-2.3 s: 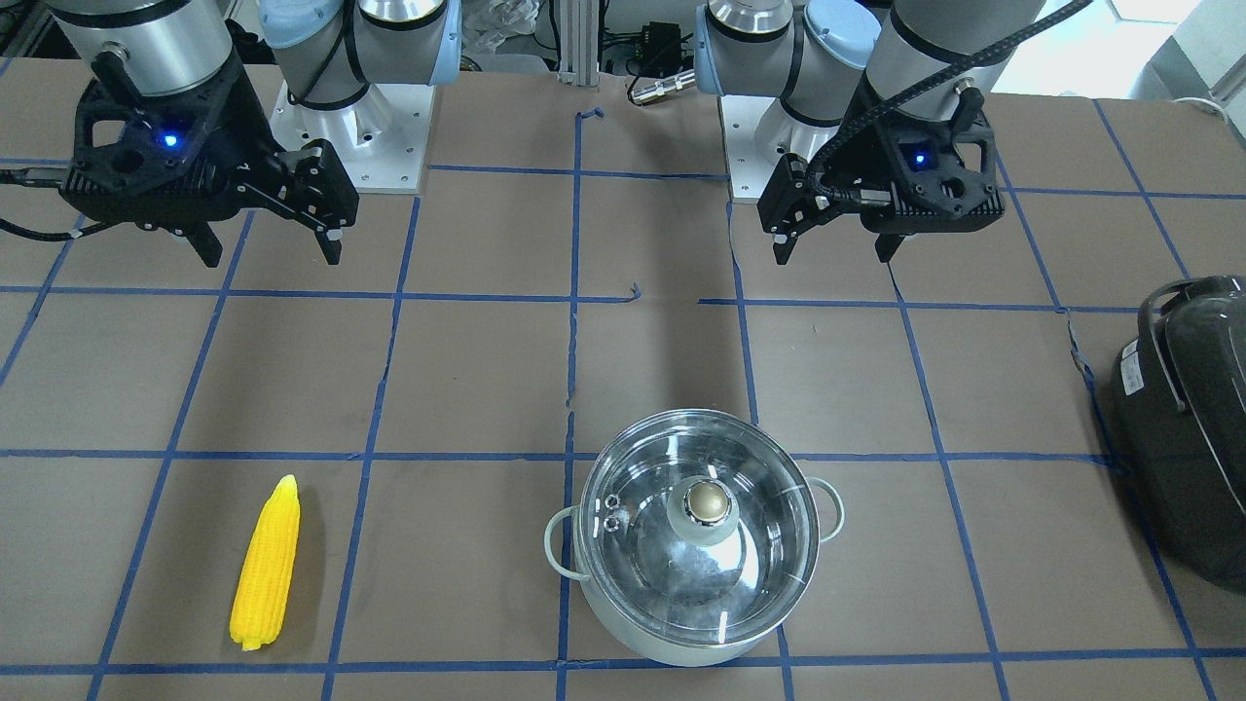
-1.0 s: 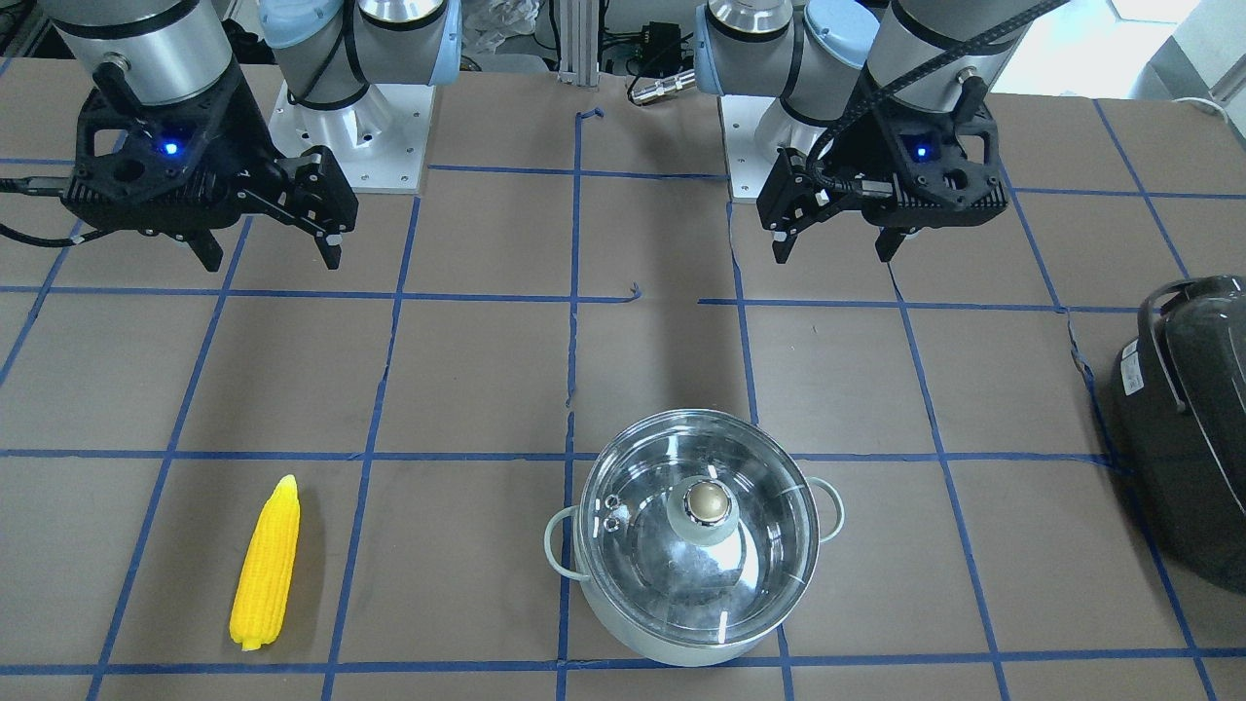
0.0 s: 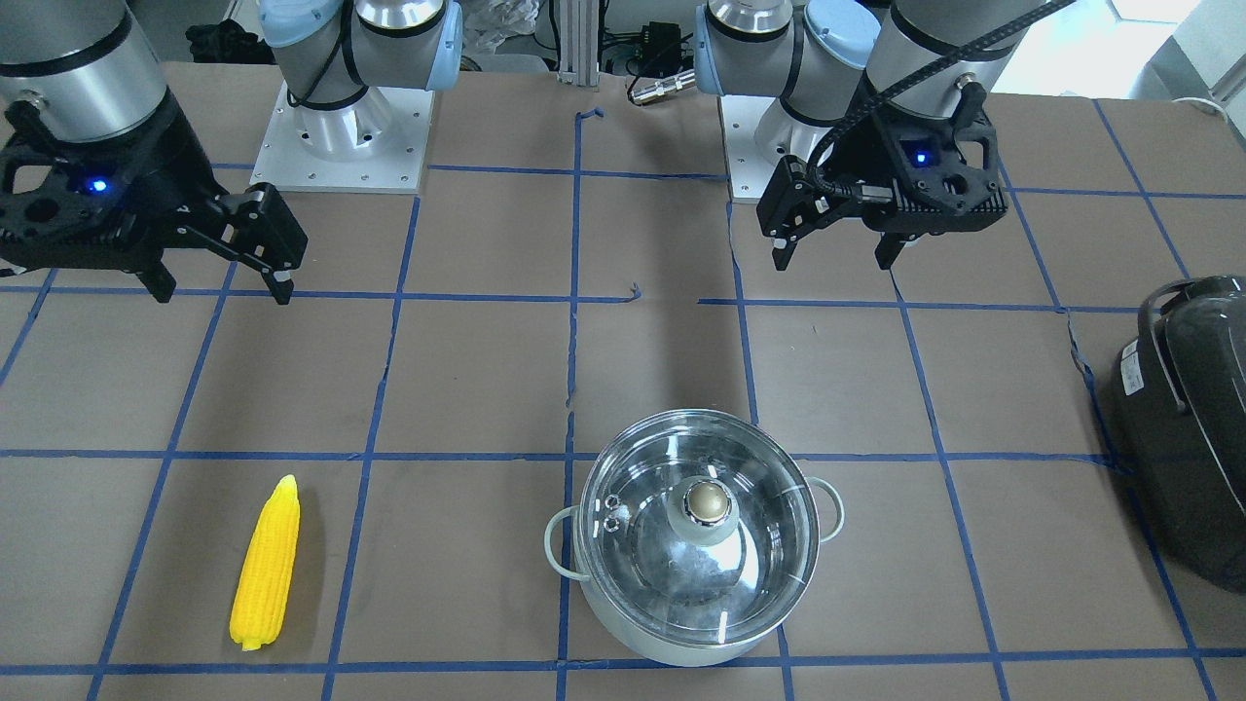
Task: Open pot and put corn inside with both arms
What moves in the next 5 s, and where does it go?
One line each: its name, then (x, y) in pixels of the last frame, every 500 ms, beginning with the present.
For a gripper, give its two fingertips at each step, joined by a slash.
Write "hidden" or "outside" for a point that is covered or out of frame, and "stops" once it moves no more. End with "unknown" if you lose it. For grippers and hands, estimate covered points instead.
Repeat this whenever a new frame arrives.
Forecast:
yellow corn cob: (267, 565) (267, 565) (267, 565) (267, 565) (267, 565) (267, 565) (269, 565) (283, 565) (297, 565) (424, 517) (571, 466)
glass pot lid: (699, 522) (699, 522) (699, 522) (699, 522) (699, 522) (701, 522) (719, 523) (860, 517) (1001, 511) (999, 493) (963, 474)
robot's left gripper: (875, 264)/(781, 265) (874, 265)/(780, 266) (851, 358)/(762, 361) (793, 488)/(706, 503) (748, 510)/(659, 517) (741, 509)/(680, 507) (746, 510)/(696, 510) (946, 515)/(896, 518) (1058, 499)/(1015, 496) (1007, 470)/(968, 468) (988, 464)/(941, 460)
robot's right gripper: (278, 303)/(167, 300) (249, 385)/(141, 379) (251, 483)/(148, 478) (270, 543)/(176, 538) (293, 565)/(208, 561) (299, 578)/(216, 576) (304, 581)/(223, 584) (272, 584)/(233, 586) (326, 578)/(294, 581) (529, 499)/(494, 501) (670, 467)/(636, 469)

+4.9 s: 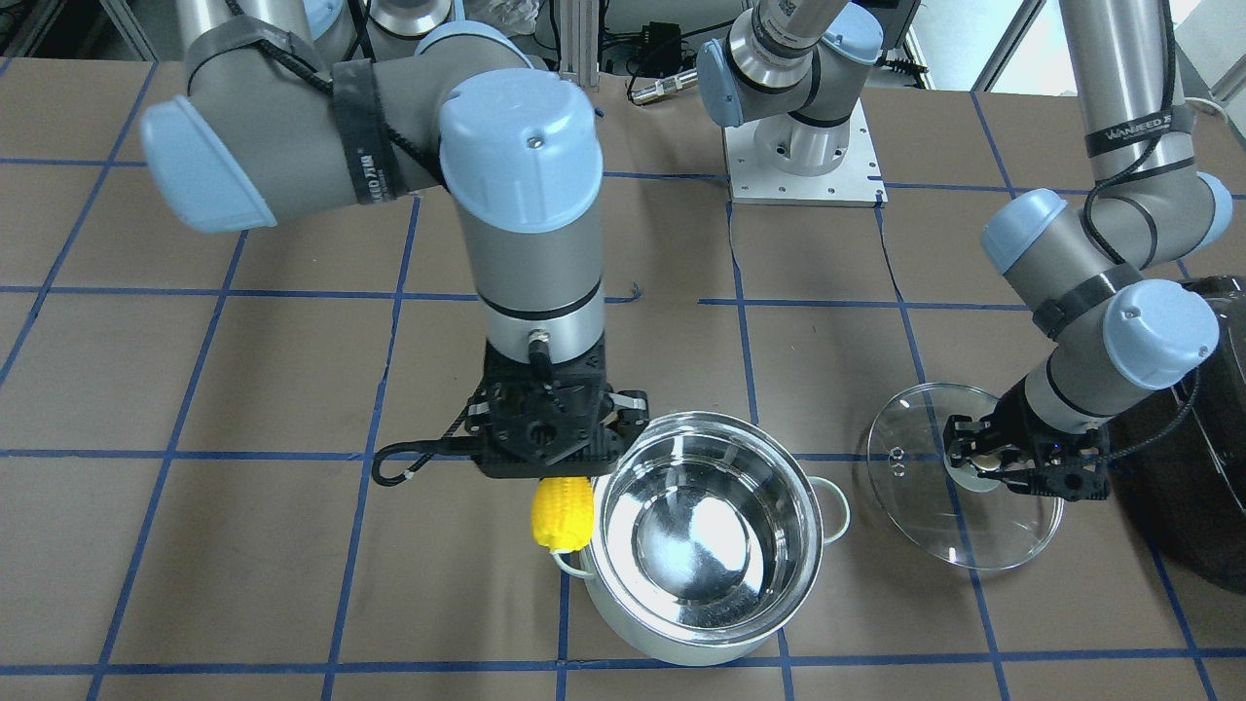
yellow corn cob: (565, 463) (627, 488) (689, 512) (700, 525) (694, 535) stops
robot's left gripper: (986, 463)/(942, 459) (1020, 464)/(943, 458) (1023, 389)/(932, 374) (979, 292)/(877, 284) (976, 286)/(873, 283) (946, 300)/(849, 304) (923, 294)/(826, 296) stops
robot's right gripper: (656, 466)/(622, 467) (721, 499)/(689, 501) (715, 514)/(685, 516) (718, 519)/(680, 521) (745, 503)/(659, 511) (649, 508)/(552, 520) (437, 419)/(327, 431) (367, 299)/(253, 311) (351, 293)/(239, 306) (346, 293)/(236, 300) (342, 293)/(232, 299)

